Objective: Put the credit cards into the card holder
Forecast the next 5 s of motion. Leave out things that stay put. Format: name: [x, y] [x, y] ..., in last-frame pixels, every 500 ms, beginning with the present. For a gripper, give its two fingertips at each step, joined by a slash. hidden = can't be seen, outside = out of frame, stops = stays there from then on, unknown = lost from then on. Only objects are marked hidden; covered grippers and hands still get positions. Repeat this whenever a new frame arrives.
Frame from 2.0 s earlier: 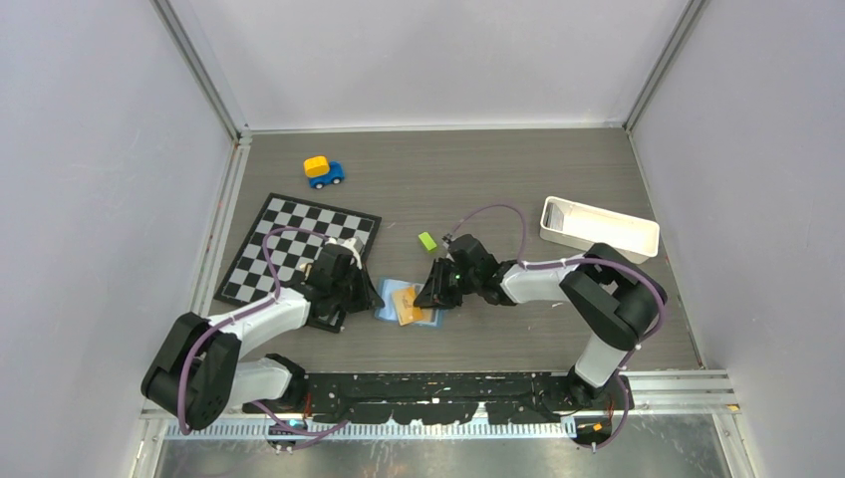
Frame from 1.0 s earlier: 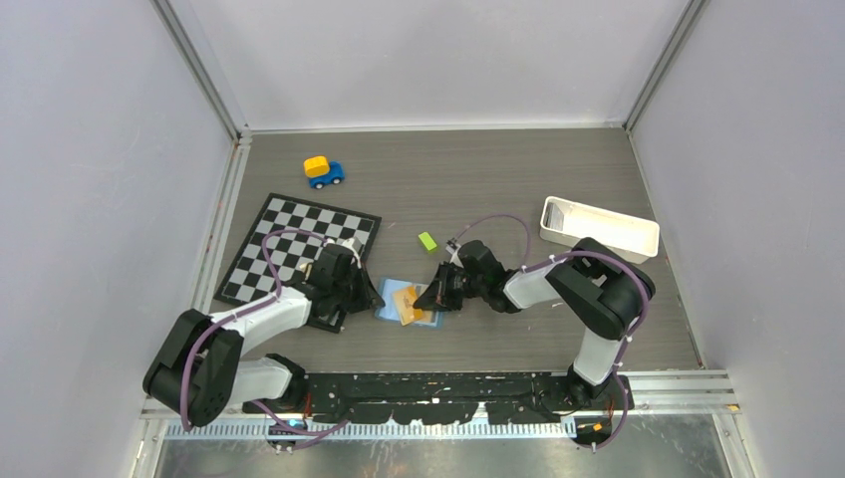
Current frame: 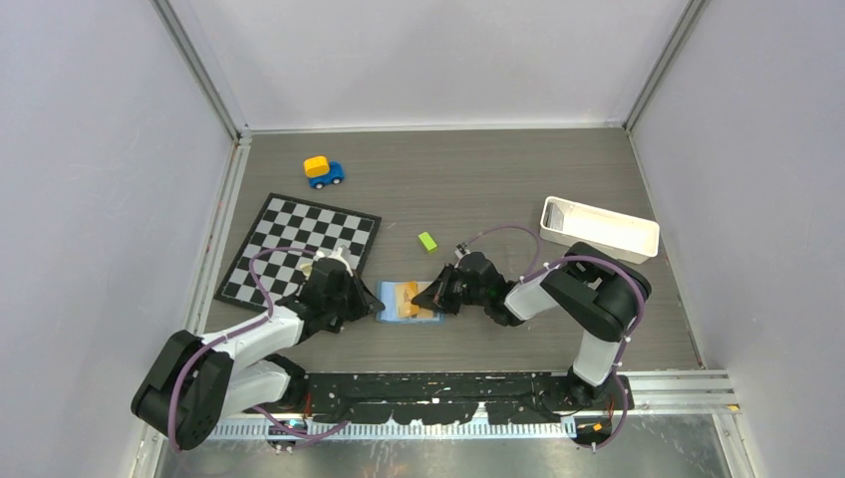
robot's left gripper: [382, 306]/[383, 306] [383, 306]/[384, 306] [383, 306]/[384, 306] [382, 305]/[384, 304] [380, 307]/[381, 307] [379, 309]/[380, 309] [378, 309]/[379, 308] [380, 300]/[382, 300] [407, 302]/[413, 302] [405, 296]/[421, 297] [387, 296]/[401, 295]
robot's right gripper: [415, 300]/[415, 300] [411, 298]/[416, 300] [404, 300]/[413, 302] [396, 303]/[408, 304] [401, 306]/[418, 306] [435, 306]/[455, 303] [445, 303]/[465, 300] [448, 303]/[448, 303] [450, 309]/[450, 309] [455, 304]/[455, 304] [457, 302]/[457, 302]

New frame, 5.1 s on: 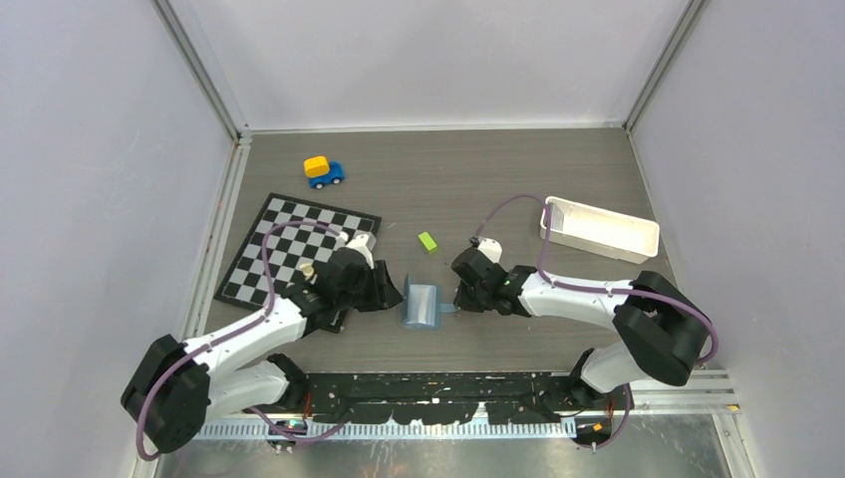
robot's left gripper: [387, 298]/[401, 296] [406, 305]/[416, 304] [416, 303]/[423, 301] stops
robot's right gripper: [457, 302]/[457, 302] [454, 303]/[454, 303] [445, 302]/[445, 302] [447, 300]/[450, 301] [449, 298]/[459, 300] [446, 300]/[455, 301] [447, 301]/[452, 301] [448, 302]/[454, 303] [453, 302]/[454, 302] [451, 303]/[451, 303] [437, 300]/[437, 300]

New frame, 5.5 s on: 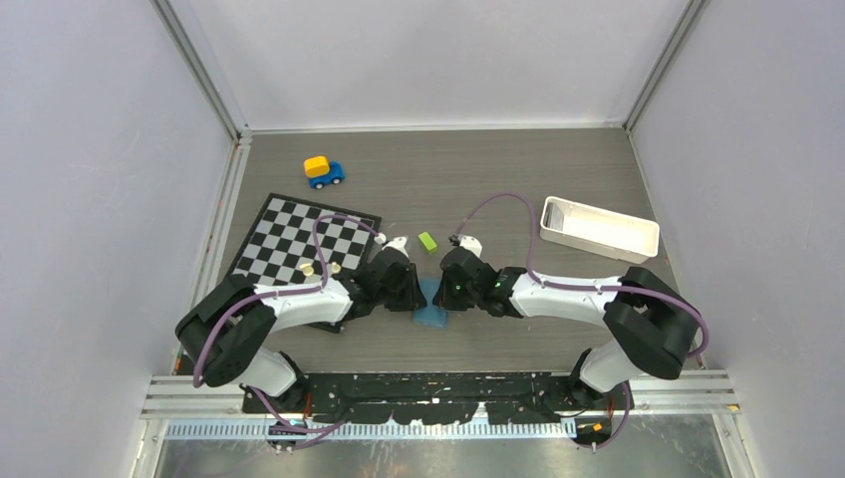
robot's left gripper: [418, 303]/[425, 302] [418, 303]/[425, 302] [418, 303]/[425, 302] [418, 303]/[425, 302] [419, 304]/[426, 304] [419, 304]/[426, 304] [420, 305]/[428, 304] [424, 314]/[436, 313] [410, 318]/[427, 316] [417, 313]/[430, 312] [421, 311]/[434, 310]
robot's right gripper: [435, 301]/[435, 301] [435, 299]/[435, 299] [432, 300]/[432, 300] [434, 297]/[434, 297] [437, 294]/[437, 294] [440, 298]/[440, 298] [441, 298]/[441, 298] [451, 297]/[475, 298] [450, 307]/[468, 306] [446, 309]/[456, 307] [442, 309]/[454, 306]

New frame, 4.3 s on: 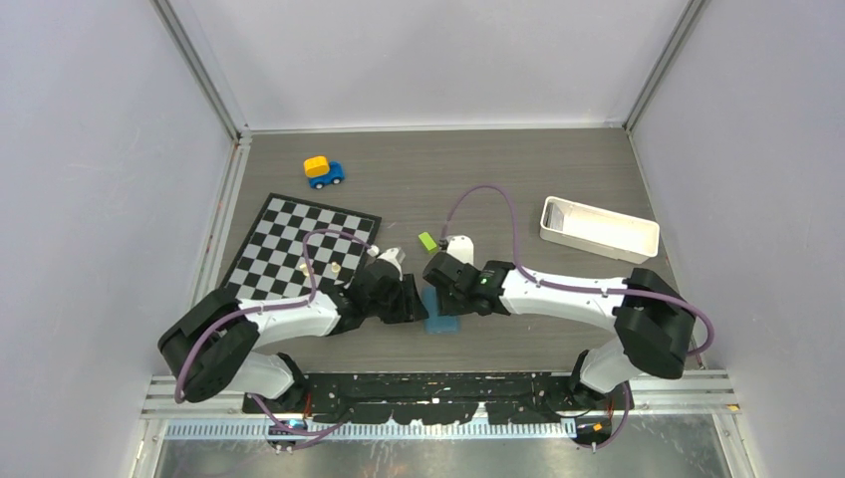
robot's right gripper: [442, 306]/[455, 304] [443, 309]/[454, 306] [446, 305]/[451, 304] [456, 299]/[456, 299] [467, 299]/[474, 298] [471, 299]/[478, 298] [474, 303]/[480, 303] [477, 306]/[479, 306] [473, 305]/[473, 305] [451, 297]/[451, 297] [445, 301]/[445, 301]

